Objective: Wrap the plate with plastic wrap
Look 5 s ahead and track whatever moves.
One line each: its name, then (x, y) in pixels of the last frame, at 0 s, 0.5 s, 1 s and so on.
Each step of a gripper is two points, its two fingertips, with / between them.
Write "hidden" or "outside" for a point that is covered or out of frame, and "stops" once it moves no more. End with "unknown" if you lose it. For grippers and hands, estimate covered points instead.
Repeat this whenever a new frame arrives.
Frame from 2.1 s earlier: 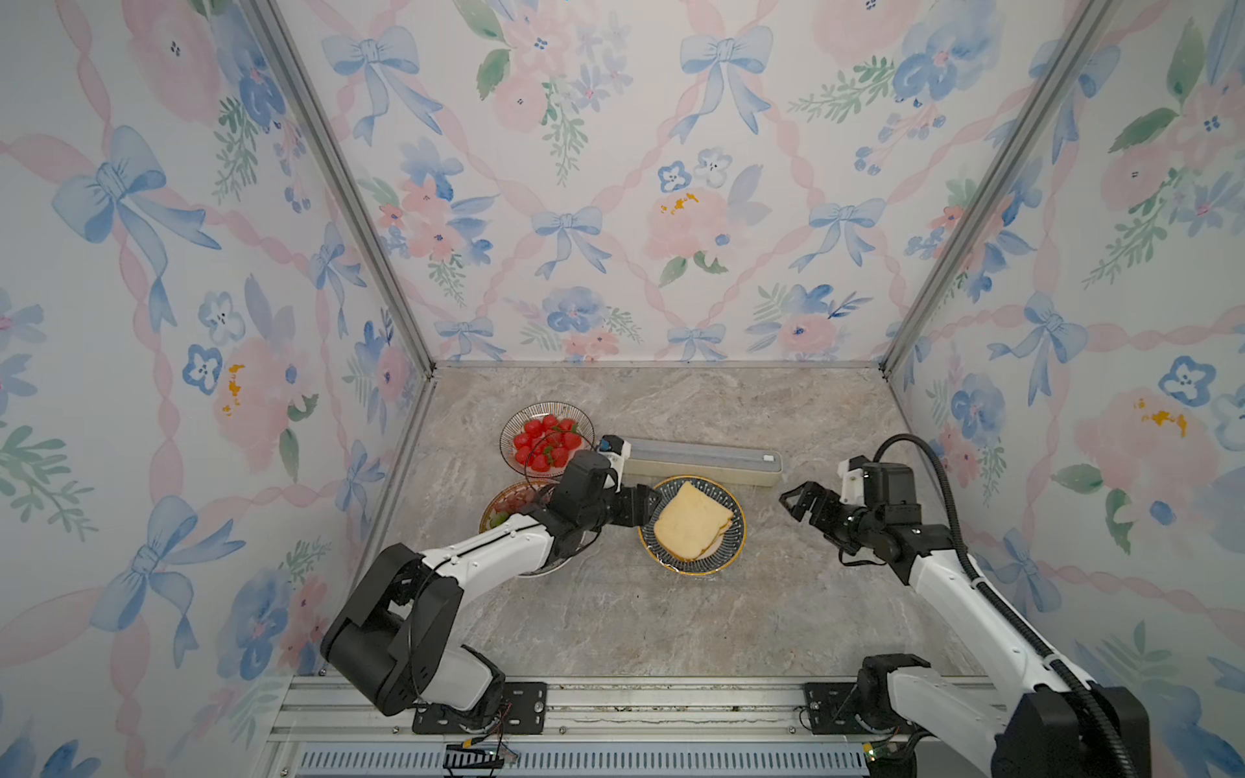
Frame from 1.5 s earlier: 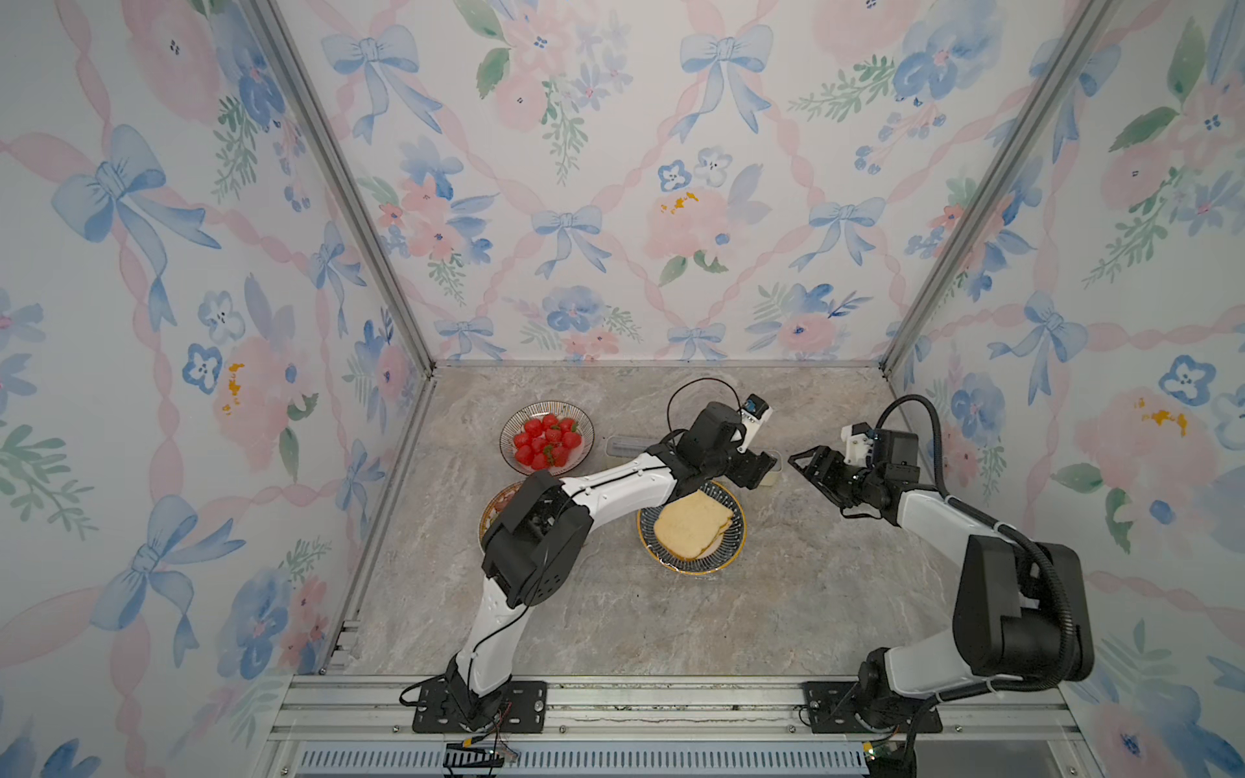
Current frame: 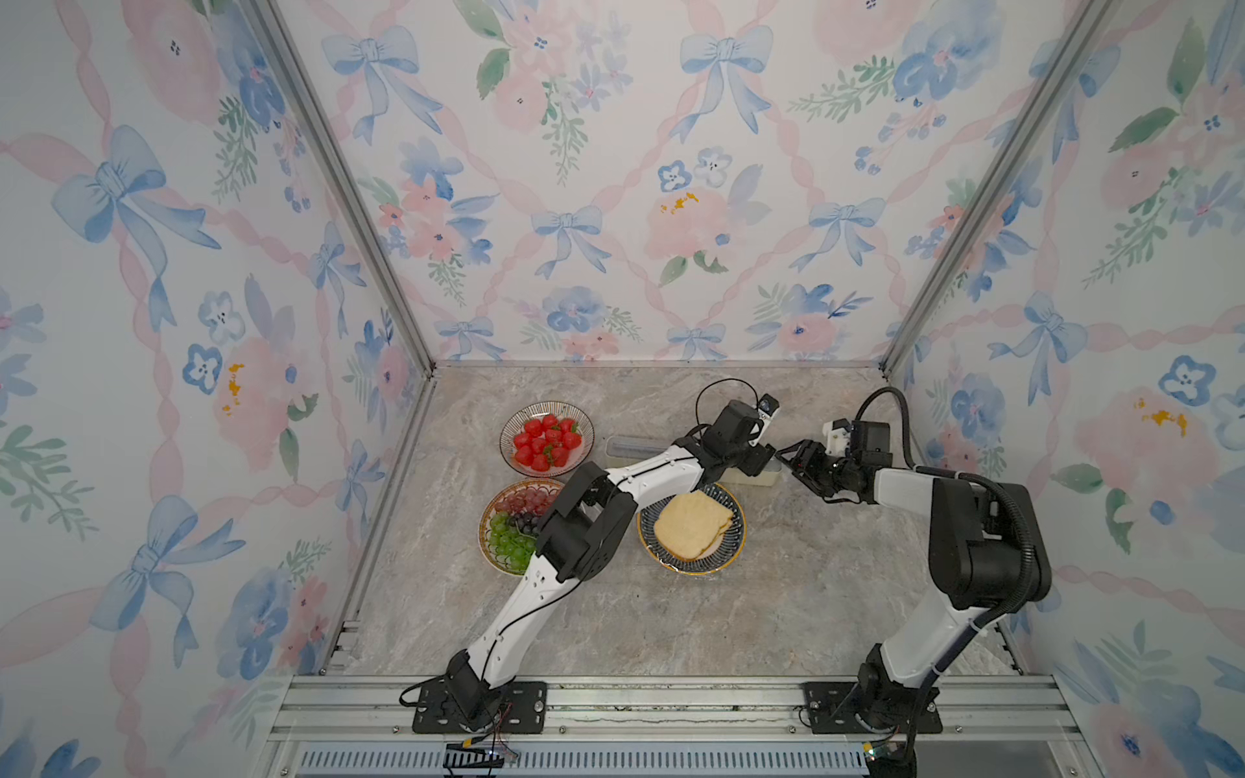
robot's left gripper: (749, 431)/(773, 450) (752, 430)/(780, 453) (754, 429)/(782, 452) (750, 433)/(778, 456) (745, 432)/(773, 455) (728, 430)/(755, 453) (705, 428)/(732, 450) (666, 421)/(695, 440) (616, 414)/(647, 429) (592, 414)/(626, 428) (582, 412)/(625, 418)
robot's right gripper: (776, 456)/(792, 473) (776, 456)/(793, 472) (776, 456)/(793, 473) (776, 456)/(794, 472) (778, 456)/(797, 471) (779, 456)/(799, 471) (780, 457)/(800, 472) (780, 458)/(801, 473) (780, 459)/(801, 473) (780, 458)/(803, 473) (797, 435)/(829, 457)

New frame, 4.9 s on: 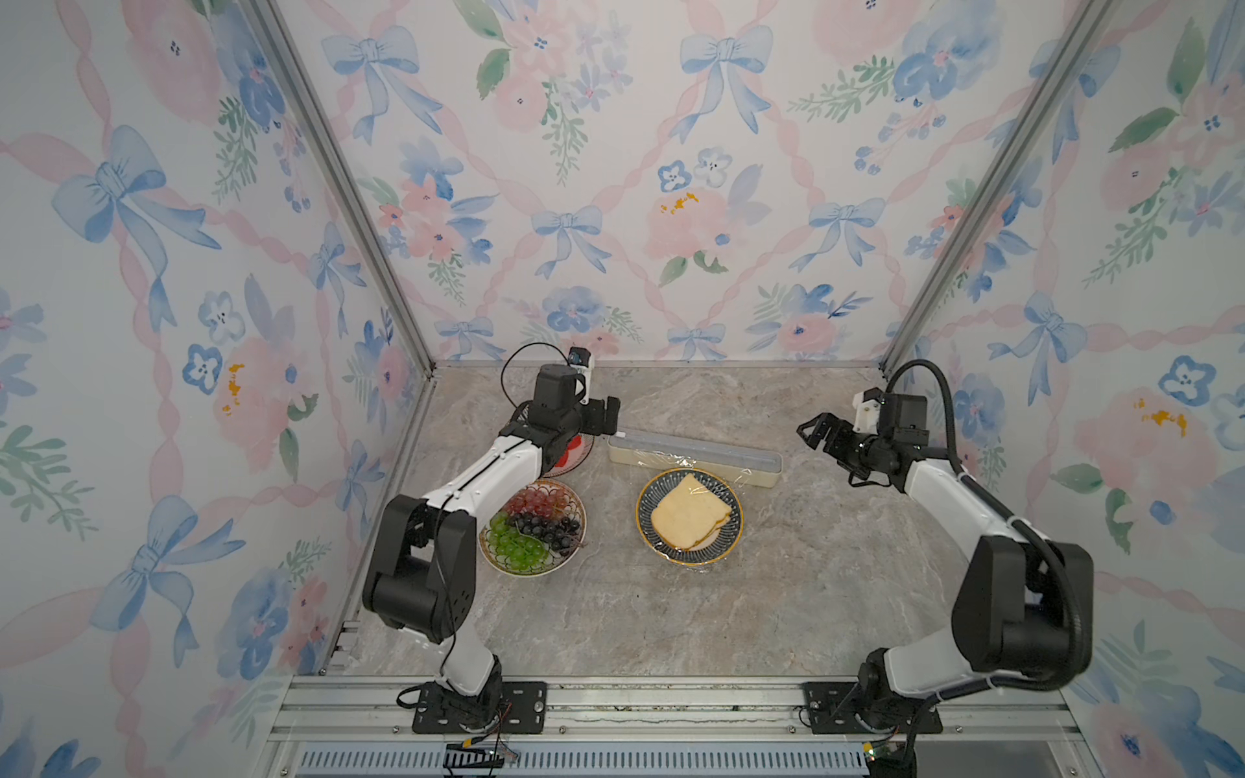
robot's left gripper: (576, 397)/(620, 404) (611, 461)/(644, 456) (624, 434)/(652, 429) (638, 444)/(666, 449) (651, 473)/(678, 479) (650, 496)/(674, 501) (632, 476)/(661, 479) (610, 494)/(641, 496) (608, 538)/(637, 535) (621, 562)/(649, 558) (643, 577)/(671, 572)
robot's right gripper: (797, 431)/(831, 453) (751, 471)/(773, 498) (760, 433)/(780, 461) (726, 446)/(756, 456) (708, 475)/(738, 486) (698, 495)/(724, 505) (706, 532)/(732, 546) (703, 484)/(732, 491) (670, 475)/(698, 482) (680, 478)/(710, 486) (678, 498)/(707, 503)

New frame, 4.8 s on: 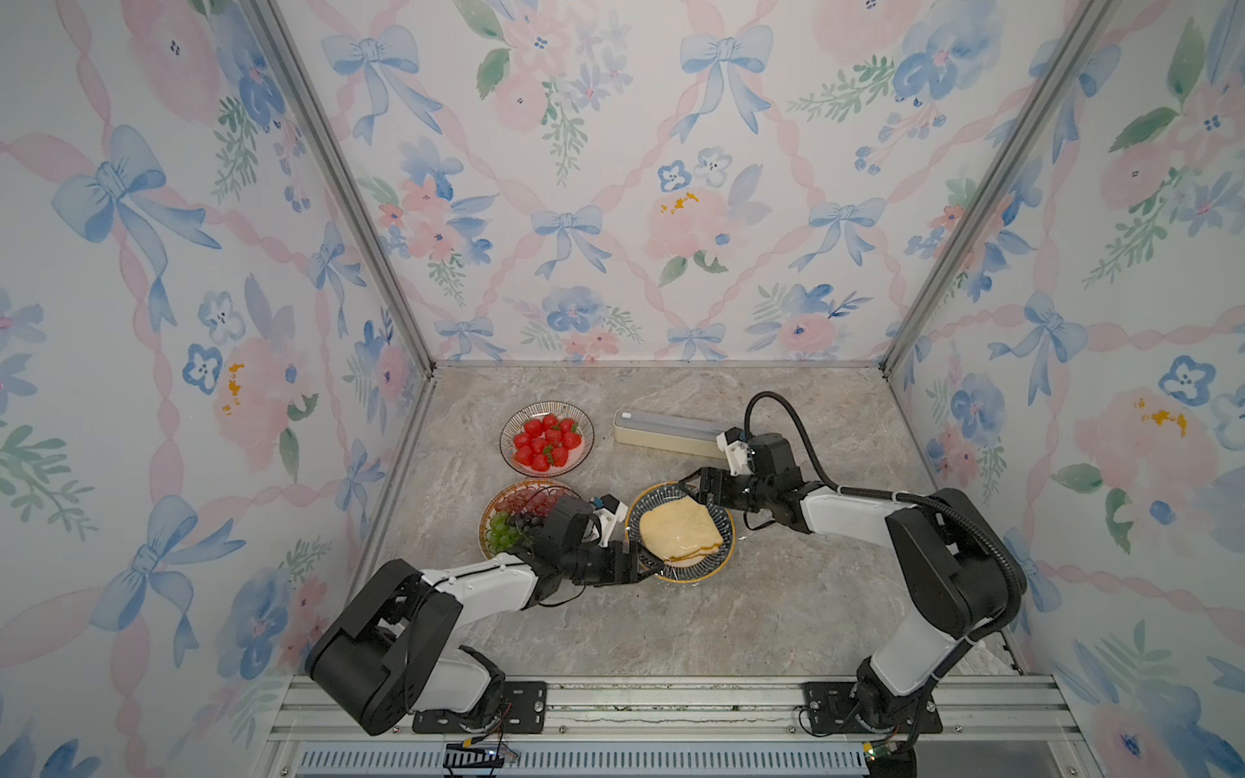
robot's left gripper: (634, 571)/(662, 567) (656, 586)/(683, 582) (656, 583)/(684, 579) (667, 589)/(694, 587) (659, 586)/(689, 585) (619, 528)/(655, 527) (642, 527)/(677, 531) (643, 553)/(679, 560) (638, 480)/(673, 491) (663, 491)/(694, 505) (664, 516)/(694, 529)
robot's right gripper: (679, 486)/(708, 491) (674, 499)/(699, 506) (711, 488)/(741, 500) (693, 518)/(722, 536) (713, 500)/(745, 518) (716, 526)/(750, 546) (700, 526)/(733, 548) (714, 504)/(747, 524) (736, 524)/(766, 551) (707, 536)/(734, 568) (713, 521)/(736, 555)

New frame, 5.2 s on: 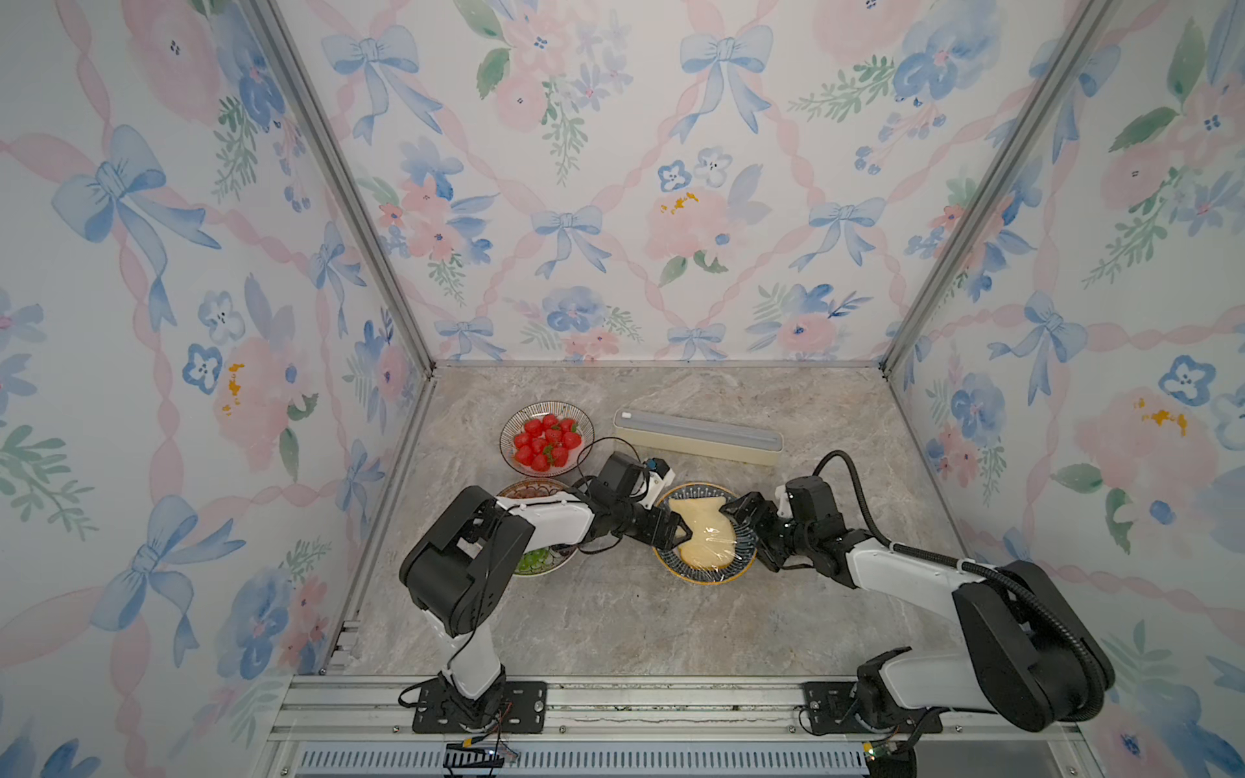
patterned plate with bread: (706, 535) (709, 536) (706, 531) (707, 531) (709, 532) (725, 534) (733, 538) (731, 543) (754, 540) (805, 535) (817, 531)
robot's left gripper: (659, 524)/(690, 536) (656, 515)/(687, 525) (661, 523)/(693, 532) (643, 506)/(676, 513) (657, 521)/(688, 528) (676, 537)/(705, 538) (655, 514)/(688, 516) (512, 467)/(551, 454) (449, 474)/(488, 448) (440, 497)/(478, 465) (469, 513)/(501, 482)
robot's right gripper: (722, 510)/(746, 544) (726, 529)/(756, 560) (712, 521)/(741, 551) (733, 521)/(763, 550) (729, 529)/(760, 559) (735, 522)/(765, 552) (748, 507)/(799, 511) (662, 518)/(700, 486) (677, 529)/(707, 493) (746, 525)/(782, 495) (743, 502)/(789, 480)

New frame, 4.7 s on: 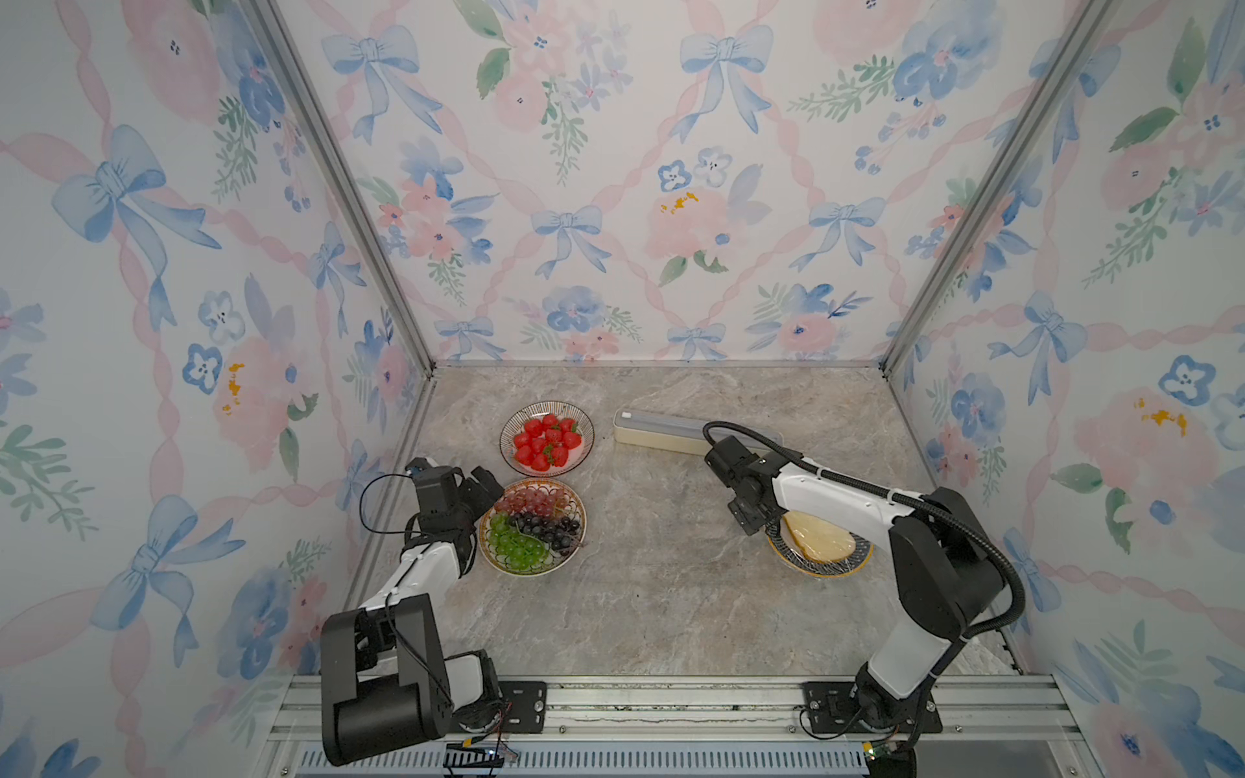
long plastic wrap dispenser: (700, 438) (700, 438) (700, 438) (700, 438) (700, 438) (700, 438) (700, 438) (690, 446) (675, 464) stops
plate of grapes: (533, 527) (552, 525) (600, 524) (667, 529) (693, 533) stops
robot's left gripper: (455, 506)/(490, 475) (488, 522)/(519, 493) (558, 515)/(593, 501) (641, 516)/(676, 512) (618, 474)/(654, 469) (615, 400)/(651, 398) (620, 413)/(655, 410) (614, 425)/(649, 423) (603, 430)/(641, 428) (578, 442)/(615, 436) (590, 456)/(625, 450)
robot's right gripper: (756, 515)/(796, 489) (742, 501)/(788, 480) (744, 503)/(791, 484) (750, 500)/(798, 498) (761, 459)/(803, 470) (761, 427)/(795, 445) (748, 423)/(780, 442) (738, 428)/(771, 446) (731, 447)/(769, 460) (710, 433)/(752, 438) (703, 445)/(745, 450)

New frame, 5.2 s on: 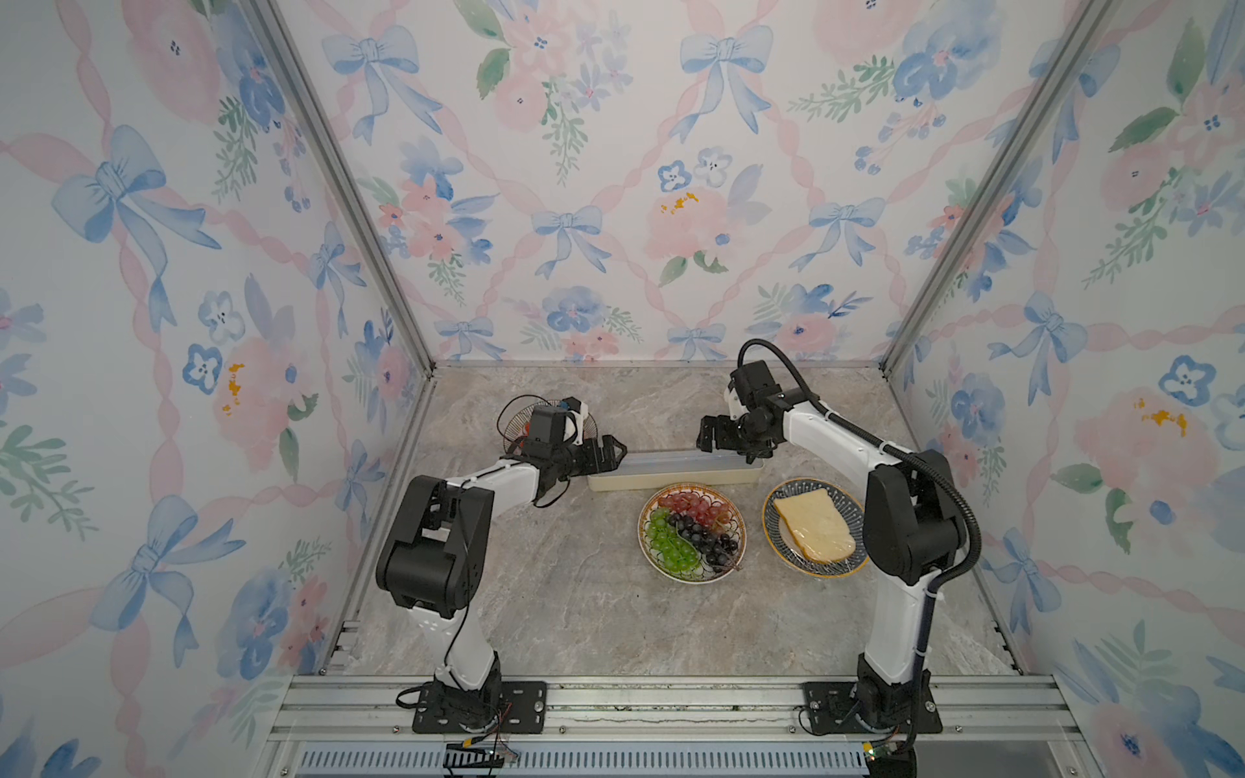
long plastic wrap dispenser: (673, 469) (673, 477) (652, 482) (645, 484) (654, 483) (660, 479) stops
robot's left gripper: (592, 457)/(627, 451) (597, 459)/(632, 452) (573, 457)/(607, 447) (543, 497)/(578, 478) (568, 505)/(601, 484) (575, 489)/(608, 468) (578, 488)/(610, 467) (579, 474)/(614, 457) (610, 431)/(643, 443) (652, 433)/(680, 457) (650, 435)/(673, 455)
robot's right gripper: (697, 445)/(740, 450) (651, 447)/(690, 455) (616, 448)/(651, 454) (690, 439)/(716, 414) (692, 450)/(701, 430) (700, 447)/(706, 432) (701, 453)/(706, 442) (701, 451)/(701, 450) (706, 439)/(706, 439) stops

